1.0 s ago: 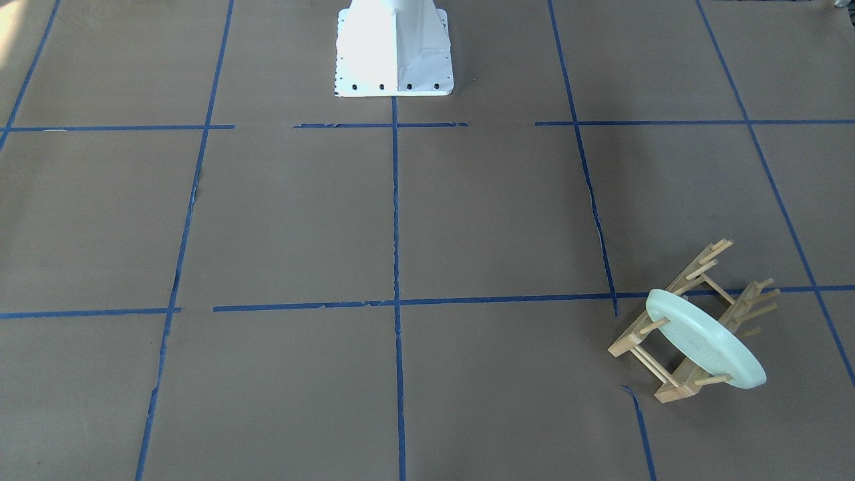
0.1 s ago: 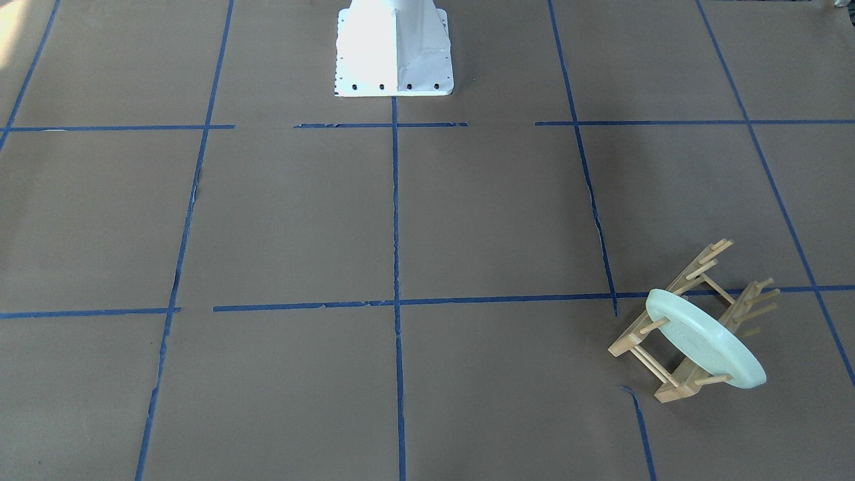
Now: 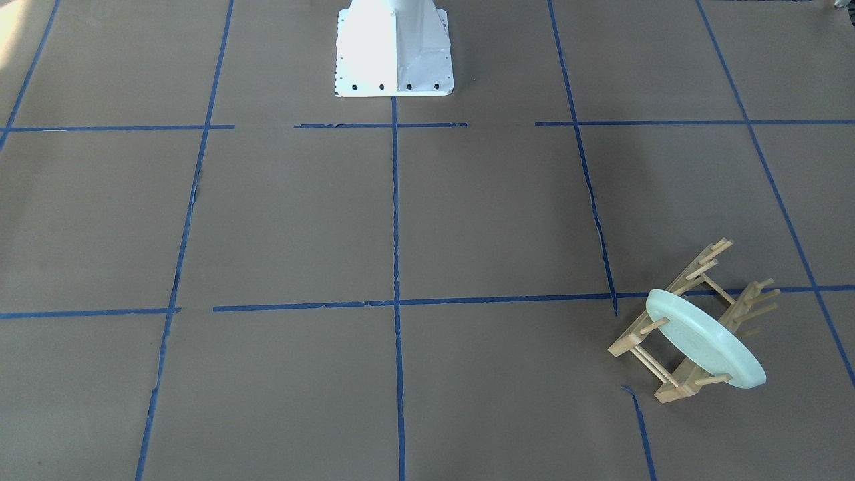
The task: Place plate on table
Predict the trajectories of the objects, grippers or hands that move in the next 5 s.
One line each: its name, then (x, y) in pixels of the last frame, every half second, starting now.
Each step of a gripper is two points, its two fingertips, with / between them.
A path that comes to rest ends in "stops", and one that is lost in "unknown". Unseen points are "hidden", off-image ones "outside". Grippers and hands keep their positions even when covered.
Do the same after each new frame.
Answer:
light blue plate: (705, 338) (705, 338) (705, 338) (705, 338) (705, 338) (705, 338) (714, 338) (744, 337) (683, 313) (571, 276) (529, 243)
robot's left gripper: outside outside outside outside (759, 334)/(785, 367) (722, 341)/(743, 375) (752, 365)/(755, 369) (801, 357)/(802, 358) (694, 360)/(695, 361) (525, 301)/(524, 302) (471, 243)/(470, 244)

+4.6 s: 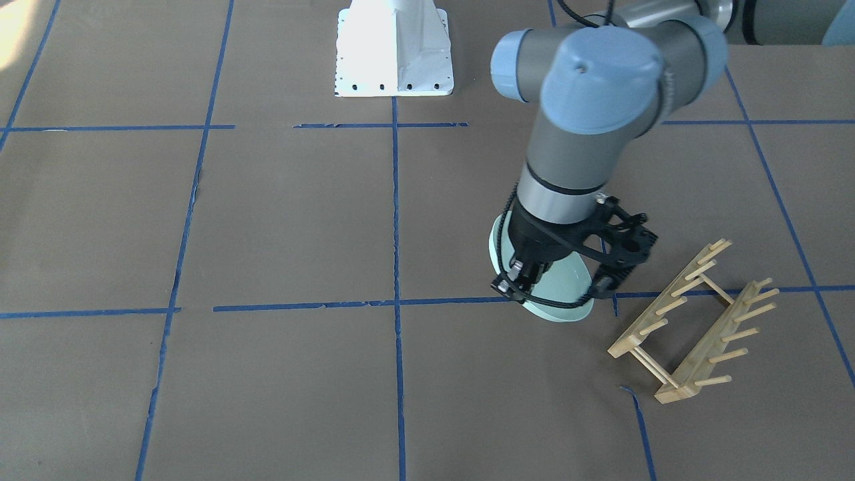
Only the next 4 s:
light blue plate: (541, 266) (525, 234) (508, 202) (501, 196) stops
robot's left gripper: (499, 281)/(498, 282) (471, 235)/(470, 236) (471, 225)/(470, 226) (494, 209)/(467, 225) (626, 238)/(568, 248) outside/(800, 237) outside outside outside

